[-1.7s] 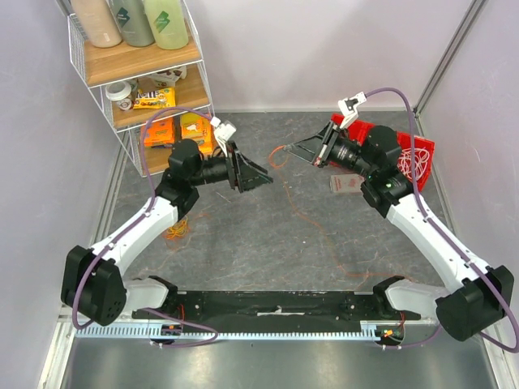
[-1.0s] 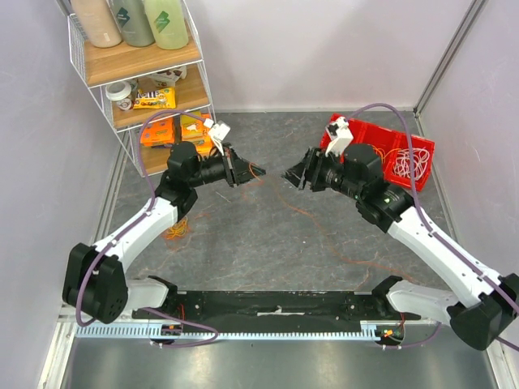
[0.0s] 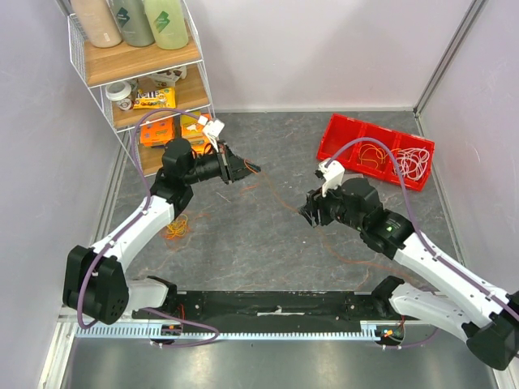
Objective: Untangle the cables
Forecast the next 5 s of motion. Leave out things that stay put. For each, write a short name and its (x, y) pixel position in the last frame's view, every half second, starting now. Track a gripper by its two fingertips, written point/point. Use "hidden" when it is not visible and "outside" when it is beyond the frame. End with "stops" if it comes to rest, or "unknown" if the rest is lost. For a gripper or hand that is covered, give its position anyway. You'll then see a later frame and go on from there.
long thin orange cable: (316, 227) (316, 227) (312, 224) (274, 154) (301, 152) (308, 149) (339, 125) (346, 106) (346, 108) (343, 117) (346, 107)
robot's left gripper: (260, 168)/(260, 168) (260, 168)/(260, 168) (258, 166)/(258, 166) (251, 161)/(251, 161) (240, 159)/(248, 159) (240, 161)/(248, 161) (241, 161)/(249, 161) stops
robot's right gripper: (299, 209)/(311, 201) (295, 218)/(304, 211) (288, 200)/(288, 200) (301, 119)/(301, 119) (309, 119)/(309, 119) (343, 107)/(343, 107) (365, 86)/(365, 86) (369, 66)/(369, 66) (373, 62)/(373, 62) (363, 84)/(363, 84) (363, 76)/(363, 76)

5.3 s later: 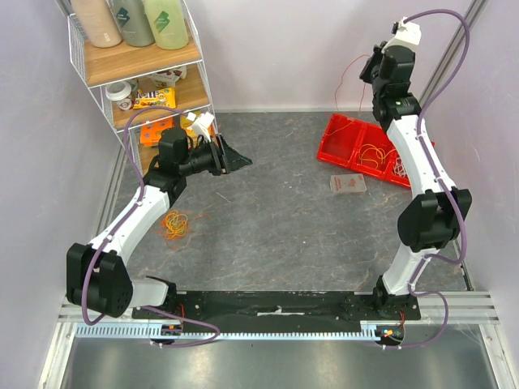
long thin orange cable: (349, 100) (350, 98) (345, 114) (339, 133) (338, 141) stops
orange cable: (176, 229) (176, 229) (176, 229) (176, 229) (176, 229) (176, 229) (176, 229) (178, 233) (203, 241) (229, 247) (229, 248)
orange cable: (176, 228) (176, 228) (176, 228) (176, 228) (176, 228) (176, 228) (176, 228) (179, 233) (203, 241) (229, 247) (229, 248)
yellow cable: (176, 224) (176, 224) (176, 224) (176, 224) (176, 224) (176, 224) (176, 224) (179, 228) (207, 235) (237, 241) (237, 242)
yellow cable: (176, 224) (176, 224) (176, 224) (176, 224) (176, 224) (176, 224) (176, 224) (179, 228) (207, 235) (237, 241) (237, 242)
robot's left gripper: (244, 162)/(251, 161) (244, 162)/(251, 161) (244, 162)/(251, 161) (244, 162)/(251, 161) (245, 162)/(252, 162) (243, 162)/(250, 161) (190, 190)/(202, 181) (182, 227)/(191, 219) (235, 236)/(235, 236) (231, 227)/(250, 225) (230, 228)/(243, 226)
robot's right gripper: (372, 61)/(372, 61) (377, 57)/(377, 57) (372, 77)/(372, 77) (354, 107)/(354, 107) (348, 130)/(348, 130) (338, 133)/(355, 136) (292, 210)/(310, 205) (274, 230)/(291, 222) (283, 227)/(301, 221) (270, 237)/(286, 231) (243, 233)/(253, 231)

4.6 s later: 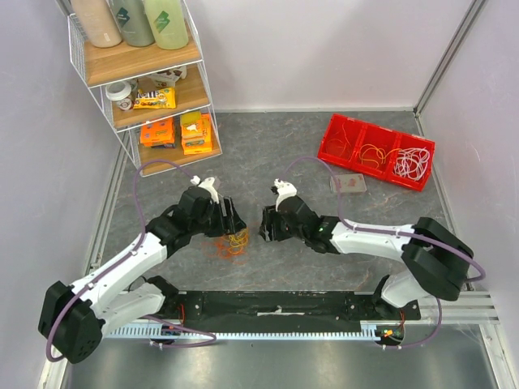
orange cable: (229, 247) (229, 249) (230, 250) (235, 250) (244, 241) (240, 249) (240, 246) (242, 230) (242, 233) (226, 233) (219, 229)
orange cable: (229, 247) (229, 249) (230, 250) (235, 250) (242, 241) (238, 246) (238, 244) (241, 229) (240, 232) (224, 233) (216, 231)
yellow cable: (237, 241) (237, 243) (240, 245) (251, 241) (283, 200) (331, 203) (335, 216) (346, 226) stops
yellow cable: (237, 241) (237, 243) (240, 245) (251, 241) (283, 200) (330, 190) (333, 213) hidden (349, 232) hidden hidden
robot's left gripper: (228, 227)/(244, 225) (234, 229)/(245, 227) (236, 235)/(251, 233) (231, 232)/(248, 230) (235, 247)/(241, 246) (234, 245)/(236, 245) (232, 222)/(232, 222) (242, 201)/(242, 201) (243, 206)/(243, 206) (219, 199)/(219, 199) (221, 198)/(221, 198)
robot's right gripper: (259, 231)/(272, 227) (240, 237)/(246, 236) (250, 243)/(250, 243) (268, 245)/(268, 245) (288, 203)/(288, 203) (345, 156)/(345, 156) (329, 218)/(329, 218) (285, 239)/(302, 228) (256, 226)/(263, 219) (287, 203)/(288, 202) (239, 231)/(248, 212)

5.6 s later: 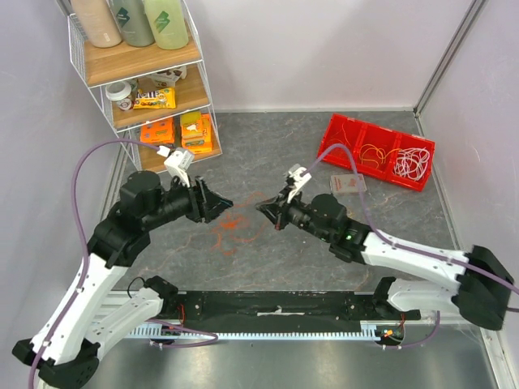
orange cable: (239, 221) (272, 224) (281, 226) (284, 222) (313, 203) (372, 196) (344, 193) (345, 152) (345, 134) (343, 137) (339, 141)
orange cable: (231, 229) (265, 230) (273, 232) (262, 229) (186, 198) (141, 223) (209, 223) (243, 217) (249, 215) stops
robot's left gripper: (221, 198)/(232, 201) (229, 232)/(244, 232) (251, 240)/(264, 240) (254, 231)/(254, 231) (125, 195)/(125, 195) (122, 198)/(122, 198) (192, 197)/(192, 197) (236, 199)/(236, 199) (235, 205)/(235, 205) stops
robot's right gripper: (256, 205)/(256, 205) (288, 220)/(288, 220) (295, 219)/(295, 219) (309, 216)/(309, 216) (363, 198)/(363, 198) (411, 182)/(411, 182) (371, 171)/(371, 171) (362, 131)/(362, 131) (366, 113)/(366, 113) (362, 120)/(362, 120) (352, 139)/(352, 139)

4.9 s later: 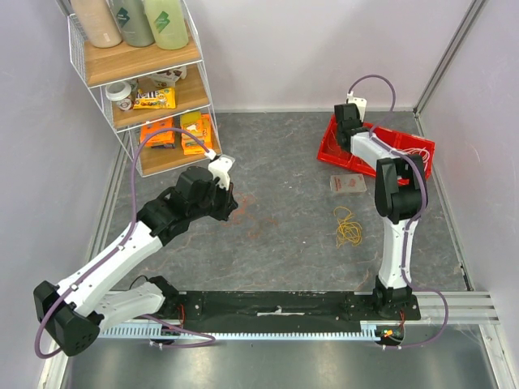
orange cable: (249, 215) (249, 219) (248, 228) (246, 232) (243, 235) (240, 237) (270, 216) (327, 146) (332, 144) hidden (341, 145)
robot's left gripper: (237, 204)/(237, 204) (237, 205)/(237, 205) (243, 215)/(245, 216) (222, 199)/(237, 206) (186, 184)/(201, 186) (186, 183)/(200, 185) (186, 183)/(201, 185) (187, 183)/(201, 185) (188, 183)/(202, 186) stops
robot's right gripper: (352, 140)/(352, 140) (344, 126)/(362, 128) (289, 216)/(307, 211) (263, 223)/(283, 222) (233, 226)/(256, 224) (245, 229)/(247, 229) (281, 201)/(281, 201) (350, 132)/(350, 132) (356, 119)/(356, 119) (338, 138)/(338, 138) (342, 137)/(345, 137)

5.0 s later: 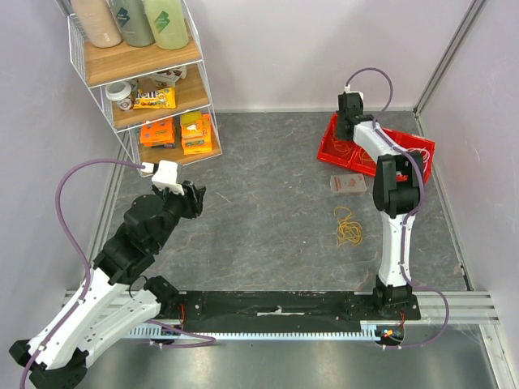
yellow cable: (348, 228) (348, 228) (348, 230) (320, 238) (273, 246) (259, 245) (262, 248) (264, 248) (247, 208) (184, 199) (207, 207)
yellow cable: (349, 232) (349, 232) (349, 233) (321, 241) (275, 249) (261, 248) (264, 250) (266, 249) (289, 211) (336, 199) (349, 217)
robot's left gripper: (191, 184)/(205, 186) (192, 184)/(206, 186) (197, 185)/(211, 188) (197, 185)/(211, 188) (209, 190)/(222, 193) (239, 217)/(251, 221) (239, 246)/(253, 245) (248, 245)/(254, 244) (228, 213)/(228, 213) (133, 196)/(133, 196) (194, 204)/(194, 204)
robot's right gripper: (344, 137)/(346, 137) (336, 149)/(354, 149) (342, 210)/(366, 214) (329, 236)/(331, 236) (261, 249)/(266, 247) (268, 248)/(281, 243) (262, 235)/(273, 233) (260, 234)/(261, 234) (310, 203)/(310, 203) (384, 196)/(384, 196) (352, 202)/(352, 202)

